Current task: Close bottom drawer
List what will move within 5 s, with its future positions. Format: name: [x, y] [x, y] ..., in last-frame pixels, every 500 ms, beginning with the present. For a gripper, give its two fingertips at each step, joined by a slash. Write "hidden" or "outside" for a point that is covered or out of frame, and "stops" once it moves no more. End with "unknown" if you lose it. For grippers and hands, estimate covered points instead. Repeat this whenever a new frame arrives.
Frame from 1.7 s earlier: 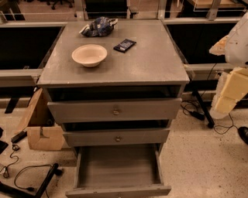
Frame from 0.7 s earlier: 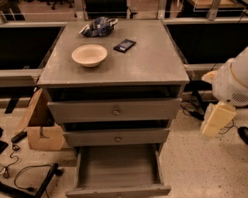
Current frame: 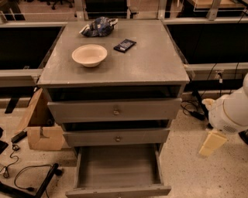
robot gripper: [202, 102]/[200, 155] [203, 112]/[196, 161] [201, 124]/[191, 169] [197, 135]/[185, 178] [194, 147]/[180, 187] [189, 152]/[175, 190] [184, 156]/[171, 193] [178, 162]/[167, 192] [170, 180]/[165, 196] [163, 192]/[161, 196] [154, 195]/[154, 196]

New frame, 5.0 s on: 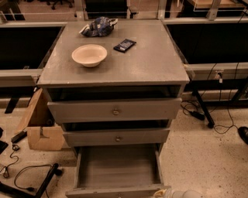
grey bottom drawer: [119, 172] [119, 172] [118, 171] [118, 170] [118, 169] [118, 167] [118, 166] [118, 164] [118, 162] [118, 161] [118, 160]
robot gripper: [154, 195]/[154, 196] [151, 196]/[151, 196] [147, 196]/[147, 196] [142, 196]/[142, 196] [137, 196]/[137, 196] [136, 193]/[136, 196] [135, 191]/[135, 193] [134, 188]/[134, 190] [133, 185]/[133, 187] [132, 182]/[132, 185] [132, 180]/[131, 183]

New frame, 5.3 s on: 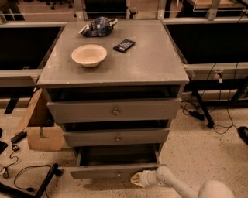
grey bottom drawer: [118, 159] [118, 158] [118, 157] [118, 156] [118, 156] [118, 156] [118, 154] [118, 153] [118, 153] stops
robot gripper: [131, 179]/[131, 181] [130, 177]/[130, 180] [130, 175]/[130, 178] [130, 174]/[130, 177] [130, 174]/[130, 177] [130, 171]/[131, 182] [131, 167]/[134, 191] [131, 168]/[133, 185] [130, 169]/[131, 179] [130, 168]/[130, 173] [129, 166]/[129, 168]

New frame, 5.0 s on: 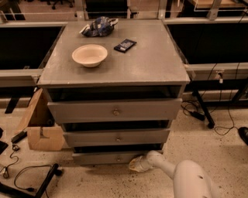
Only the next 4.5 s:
robot gripper: [129, 166]/[129, 168] [129, 166]/[129, 169] [133, 168]/[134, 171] [149, 165]/[149, 168] [156, 165]/[156, 168] [159, 166]/[159, 170] [168, 171]/[169, 174] [181, 174]/[181, 177] [184, 169]/[184, 172] [183, 164]/[183, 167]

